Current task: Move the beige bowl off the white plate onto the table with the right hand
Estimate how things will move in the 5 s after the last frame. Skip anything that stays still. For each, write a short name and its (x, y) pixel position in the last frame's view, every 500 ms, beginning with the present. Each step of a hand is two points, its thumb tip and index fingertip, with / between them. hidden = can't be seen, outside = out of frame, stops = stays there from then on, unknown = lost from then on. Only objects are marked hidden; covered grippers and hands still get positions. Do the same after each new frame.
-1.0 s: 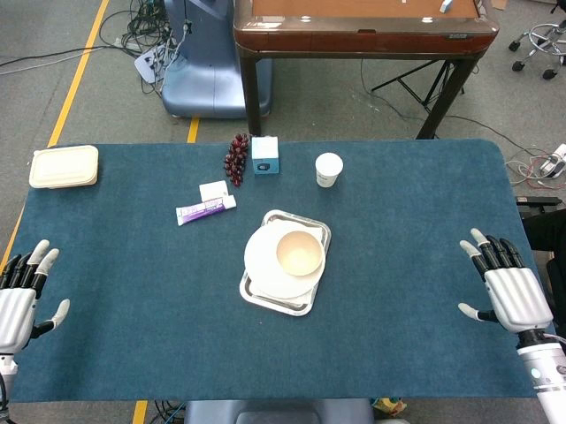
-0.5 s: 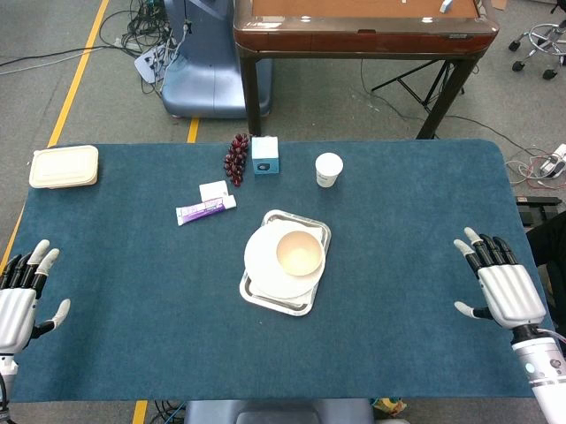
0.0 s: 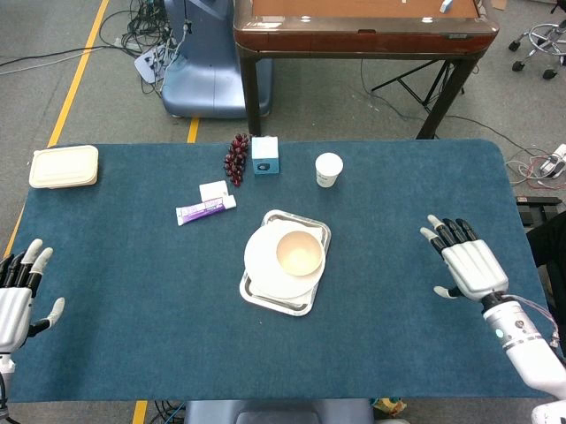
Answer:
beige bowl: (299, 253) (299, 253) (299, 253) (299, 253) (299, 253) (299, 253) (299, 253) (299, 253) (300, 249) (309, 237) (315, 234)
left robot hand: (61, 299)/(50, 249) (56, 297)/(42, 247) (50, 297)/(34, 246) (45, 296)/(27, 246) (41, 296)/(22, 246) (39, 296)/(20, 246) (36, 297)/(15, 246) (29, 299)/(6, 248) (30, 299)/(7, 249) (31, 299)/(8, 248) (34, 299)/(12, 248)
right robot hand: (435, 289)/(422, 230) (398, 275)/(373, 223) (360, 269)/(334, 226) (342, 270)/(317, 233) (328, 275)/(305, 240) (325, 276)/(302, 244) (323, 275)/(303, 243) (323, 270)/(304, 241) (321, 266)/(304, 240) (322, 263)/(305, 237) (327, 262)/(306, 232)

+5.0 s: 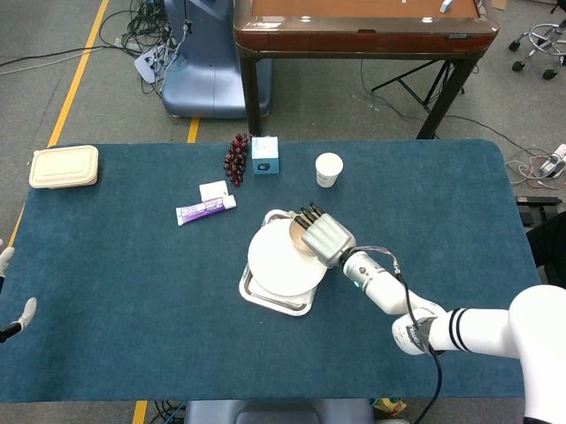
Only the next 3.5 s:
beige bowl: (313, 235) (342, 229) (358, 237) (372, 244) (363, 246) stops
left robot hand: (34, 299)/(11, 248) (38, 299)/(18, 249) (42, 299)/(24, 249) (44, 299)/(27, 249) (38, 299)/(17, 248) (34, 299)/(12, 247) (39, 299)/(20, 248) (51, 299)/(37, 249)
right robot hand: (325, 262)/(305, 232) (343, 261)/(320, 227) (359, 266)/(341, 231) (370, 270)/(354, 236) (364, 271)/(348, 238) (362, 275)/(343, 241) (371, 279)/(352, 243) (414, 281)/(405, 240)

